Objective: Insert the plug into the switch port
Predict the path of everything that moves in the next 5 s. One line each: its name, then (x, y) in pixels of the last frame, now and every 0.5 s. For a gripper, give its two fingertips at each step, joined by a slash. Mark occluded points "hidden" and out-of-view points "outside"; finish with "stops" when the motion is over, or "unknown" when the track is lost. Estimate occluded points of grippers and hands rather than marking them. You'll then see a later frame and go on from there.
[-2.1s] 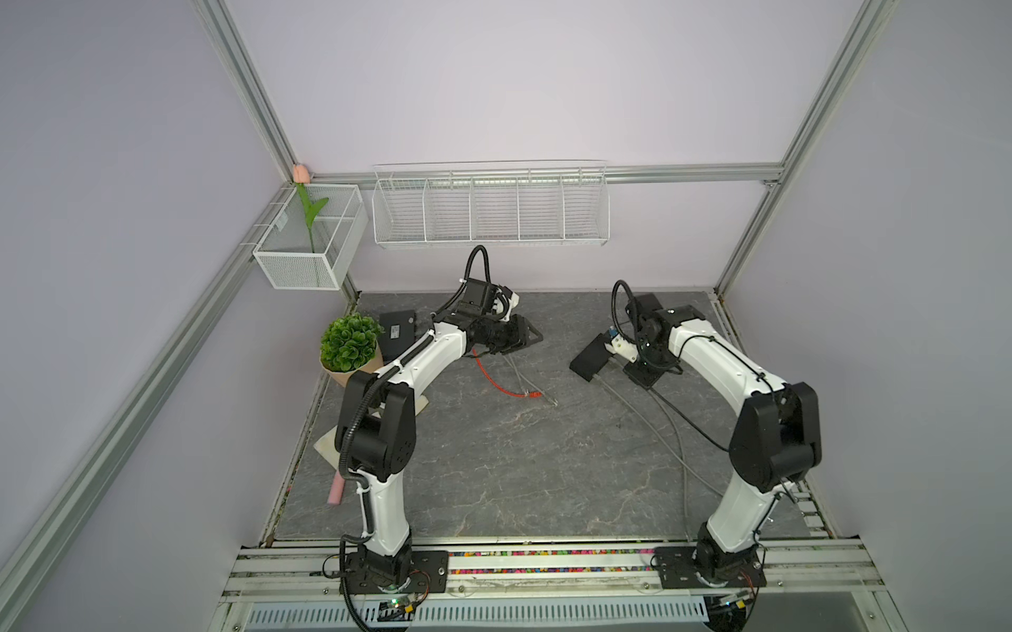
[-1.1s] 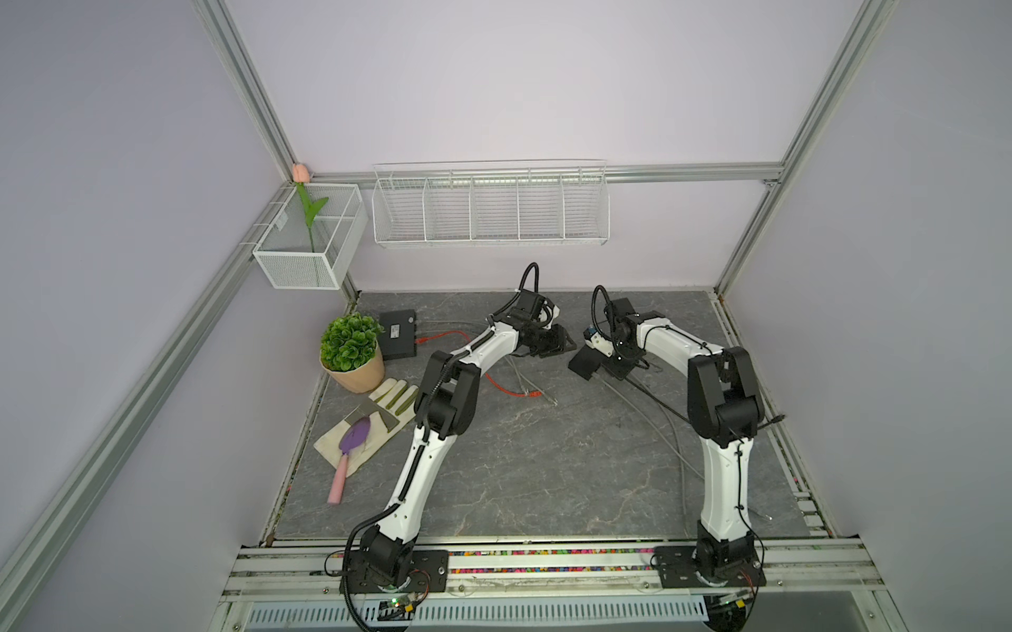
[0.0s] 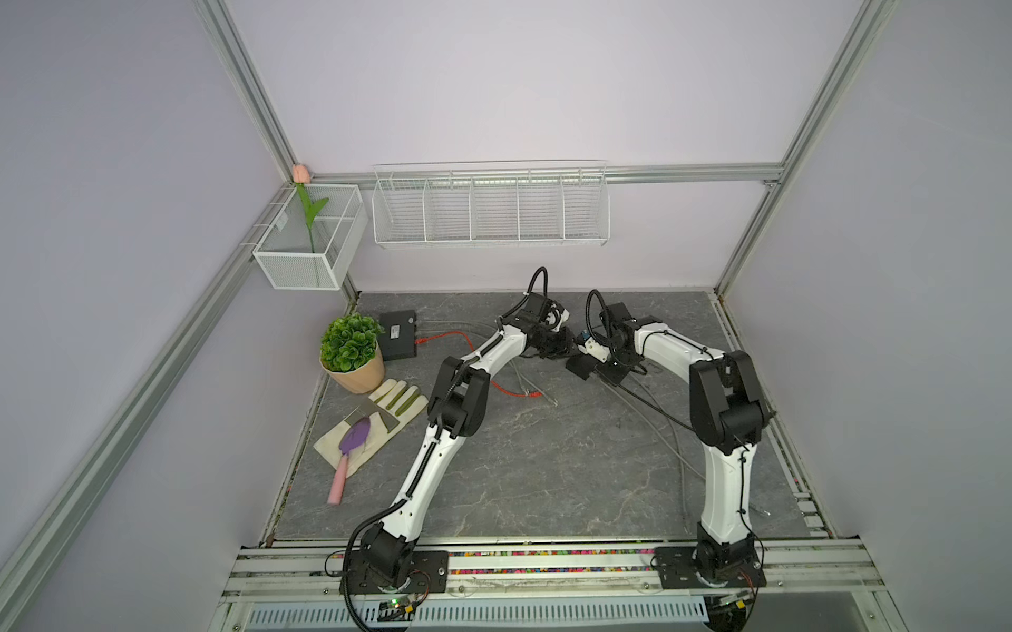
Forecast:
black network switch: (584, 357) (584, 357) (584, 357) (583, 357) (582, 357) (578, 356) (574, 355) (570, 353) (567, 352) stops
black cable: (677, 419) (677, 419) (677, 420) (676, 417) (675, 415) (673, 414) (671, 410) (668, 401) (665, 390) (663, 381) (658, 368)
left gripper: (582, 346)/(577, 340) (582, 346)/(577, 340) (582, 346)/(577, 340) (581, 346)/(577, 340) (580, 348)/(575, 341) (573, 351)/(570, 344) (567, 353)/(567, 347) (562, 354)/(563, 348) (557, 356)/(558, 350) (552, 358)/(553, 352) (540, 359)/(541, 352)
right gripper: (613, 387)/(596, 373) (613, 387)/(596, 373) (613, 387)/(596, 373) (611, 382)/(594, 369) (609, 379)/(591, 368) (607, 377)/(589, 366) (604, 377)/(587, 366) (602, 376)/(584, 365) (600, 372)/(581, 361) (594, 368)/(579, 356) (583, 357)/(575, 341)

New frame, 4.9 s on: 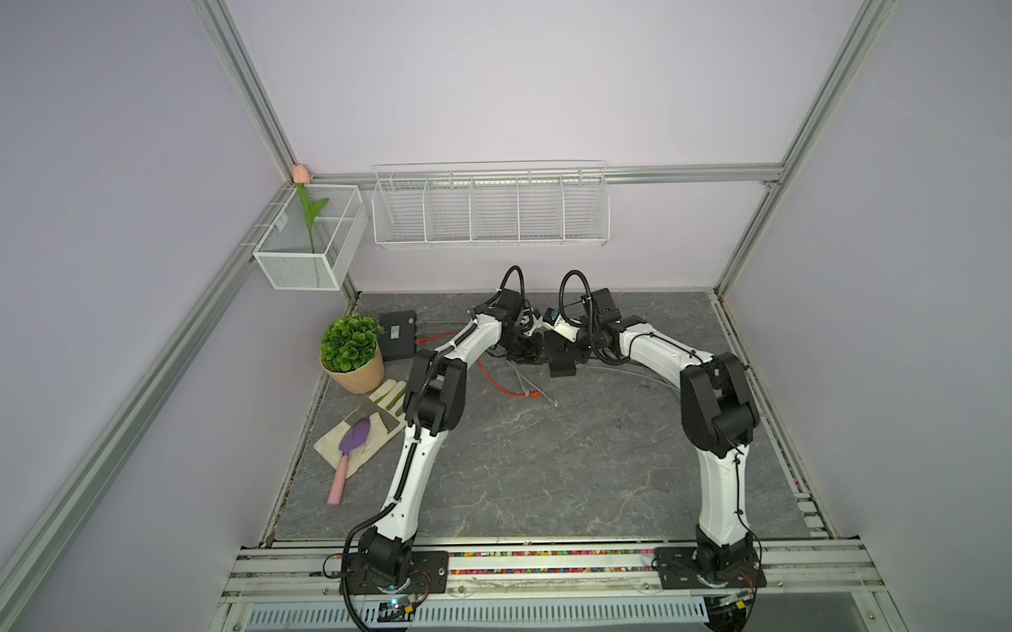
left gripper: (544, 362)/(546, 355) (527, 346)/(523, 340) (479, 351)/(481, 325) (441, 415)/(427, 386) (437, 420)/(424, 394) (438, 415)/(429, 390) (438, 404)/(425, 378) (429, 407)/(411, 381) (430, 416)/(414, 387) (440, 408)/(432, 376) (432, 392)/(422, 365)
right gripper: (579, 363)/(572, 348) (601, 332)/(587, 313) (666, 354)/(664, 325) (675, 429)/(679, 403) (674, 429)/(679, 405) (667, 417)/(671, 394) (659, 404)/(663, 382) stops

